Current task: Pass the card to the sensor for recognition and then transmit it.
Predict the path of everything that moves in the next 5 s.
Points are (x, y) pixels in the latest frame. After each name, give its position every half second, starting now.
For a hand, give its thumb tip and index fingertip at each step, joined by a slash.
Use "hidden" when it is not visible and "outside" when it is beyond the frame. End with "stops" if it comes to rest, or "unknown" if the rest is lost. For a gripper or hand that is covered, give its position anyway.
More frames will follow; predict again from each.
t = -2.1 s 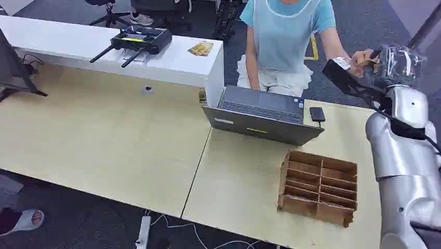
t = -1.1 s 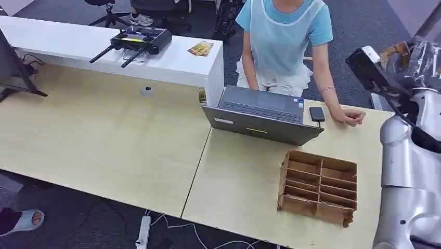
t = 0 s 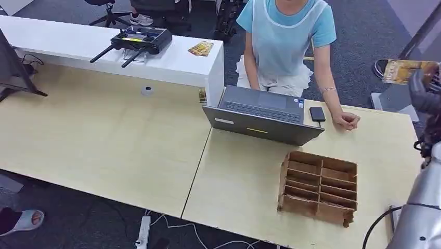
yellow printed card: (411, 72) (419, 106) (431, 142) (433, 169) (431, 187) (433, 215) (431, 228) (430, 227) (426, 229) (422, 230) (424, 225)
right robot hand: (418, 72)/(429, 69) (430, 109)/(439, 105) (440, 147)/(440, 142) outside (440, 195)/(440, 188) outside outside outside (438, 233)/(440, 229) (435, 234)/(440, 230) (436, 228)/(440, 224)
human hand: (359, 118)/(354, 127) (331, 122)/(333, 129) stops

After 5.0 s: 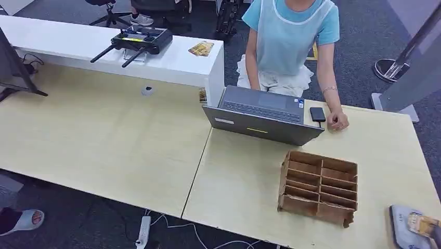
yellow printed card: (424, 225) (424, 221) (427, 221) (431, 183) (420, 120) (409, 92) (378, 83) (356, 70) (342, 68) (343, 81) (347, 98)
right robot hand: (436, 228)/(440, 224) (437, 226)/(440, 221) (439, 225)/(440, 221) (440, 188)/(440, 182) (425, 122)/(434, 116) (416, 95)/(425, 87) (382, 85)/(389, 76) (359, 72)/(366, 62) (345, 71)/(351, 59) (351, 97)/(361, 78) (360, 129)/(378, 103)
human hand: (332, 122)/(336, 129) (332, 122)/(336, 129) (332, 122)/(336, 129) (331, 122)/(335, 129) (332, 122)/(336, 129) (332, 122)/(336, 129) (351, 113)/(347, 121) (344, 90)/(340, 98) (335, 73)/(333, 81) (339, 82)/(339, 92) (346, 98)/(349, 110)

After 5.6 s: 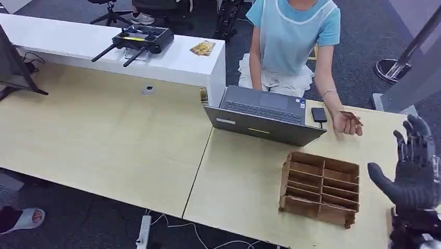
yellow printed card: (351, 118) (346, 118) (342, 122) stops
right robot hand: (371, 167)/(398, 133) (365, 203)/(405, 169) (332, 204)/(390, 165) (333, 208)/(380, 169) (327, 210)/(361, 173) (326, 216)/(357, 178) (326, 215)/(356, 178) (325, 214)/(354, 177) (324, 217)/(349, 179) (328, 219)/(353, 182) (331, 219)/(356, 182)
human hand: (354, 116)/(360, 131) (351, 118)/(354, 132) (348, 120)/(351, 133) stops

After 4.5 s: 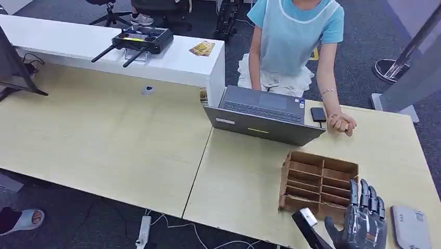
right robot hand: (328, 219)/(353, 182) (331, 219)/(356, 182) (331, 218)/(356, 182) (331, 218)/(356, 183) (330, 220)/(354, 186) (329, 221)/(354, 187) (330, 220)/(354, 186) (331, 218)/(355, 185) (332, 218)/(352, 190) (332, 217)/(349, 195) (330, 214)/(346, 197)

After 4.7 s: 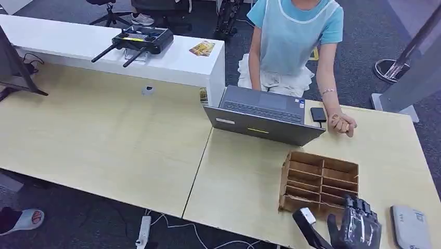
yellow printed card: (341, 124) (341, 124) (341, 124) (341, 124) (341, 124) (341, 124) (341, 124) (341, 124) (340, 123) (336, 122) (320, 99)
thin card: (335, 204) (335, 204) (335, 204) (334, 205) (332, 202) (333, 198) (330, 192) (336, 162) (344, 127) (339, 86) (327, 68)
right robot hand: (331, 216)/(347, 197) (329, 213)/(346, 197) (330, 208)/(339, 197) (333, 208)/(338, 201) (330, 205)/(335, 199) (329, 200)/(334, 194) (330, 192)/(334, 187) (334, 162)/(341, 156) (340, 126)/(348, 119) (338, 88)/(342, 77) (327, 72)/(328, 60)
human hand: (352, 122)/(351, 134) (352, 122)/(351, 134) (352, 122)/(351, 134) (352, 122)/(351, 134) (352, 122)/(351, 134) (352, 122)/(351, 134) (352, 122)/(351, 134) (351, 122)/(350, 134) (350, 122)/(348, 134) (345, 120)/(341, 132) (326, 91)/(317, 102)

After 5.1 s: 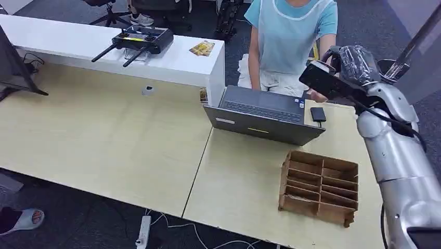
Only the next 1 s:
yellow printed card: (316, 93) (307, 87) (307, 87)
right robot hand: (325, 69)/(325, 58) (321, 66)/(319, 54) (322, 63)/(316, 50)
human hand: (322, 83)/(311, 94) (315, 77)/(303, 90) (316, 72)/(304, 86)

